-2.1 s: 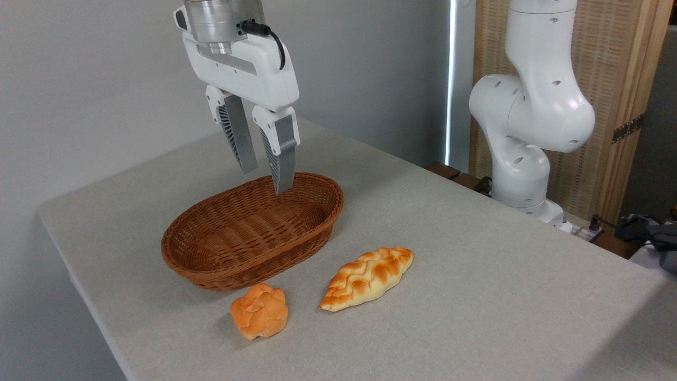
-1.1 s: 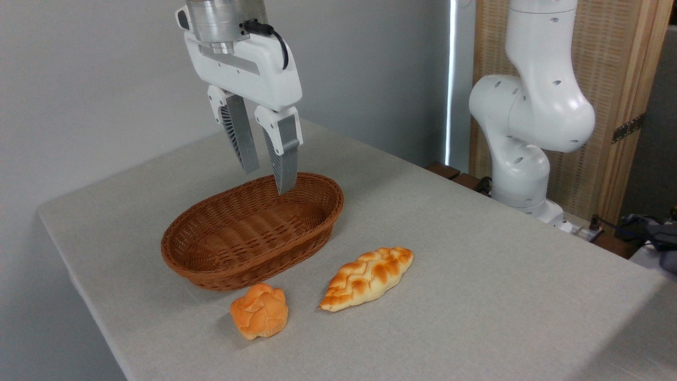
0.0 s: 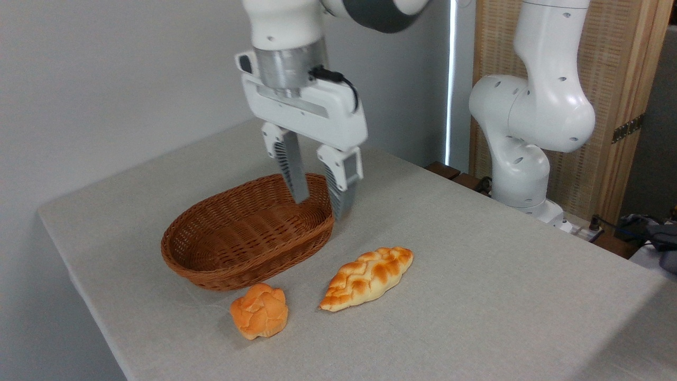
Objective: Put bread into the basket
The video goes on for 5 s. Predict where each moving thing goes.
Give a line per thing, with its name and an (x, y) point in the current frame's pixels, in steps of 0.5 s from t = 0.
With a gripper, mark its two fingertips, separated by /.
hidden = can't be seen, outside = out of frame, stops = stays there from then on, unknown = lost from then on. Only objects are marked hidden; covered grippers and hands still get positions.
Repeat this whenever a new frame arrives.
robot gripper: (301, 201)/(340, 220) (338, 227)/(377, 251) (350, 242)/(389, 266) (356, 246)/(395, 270) (359, 248)/(396, 271) (362, 249)/(399, 273) (366, 253)/(402, 277) (363, 260)/(397, 284) (355, 264)/(390, 288) (354, 265)/(386, 288) (357, 267)/(383, 285)

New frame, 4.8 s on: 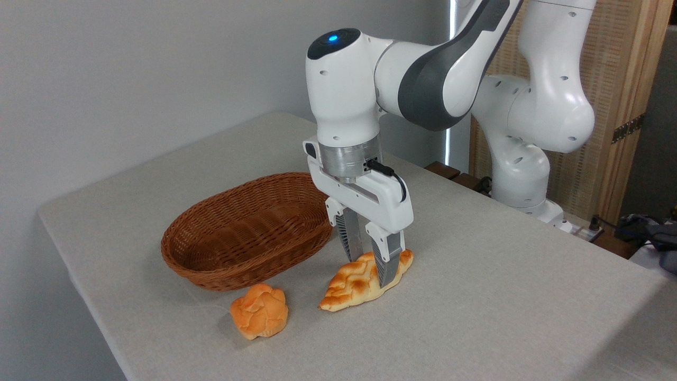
long braided bread: (366, 279) (366, 279) (357, 268) (311, 235) (259, 224) (240, 231) (236, 233) (242, 246) stops
robot gripper: (355, 266)/(384, 286) (360, 269)/(382, 284) (351, 256)/(374, 270) (306, 222)/(328, 237) (252, 213)/(273, 227) (233, 220)/(254, 235) (229, 221)/(252, 238) (222, 217)/(251, 238) (223, 193)/(254, 216) (234, 186)/(271, 209) (248, 169)/(288, 190)

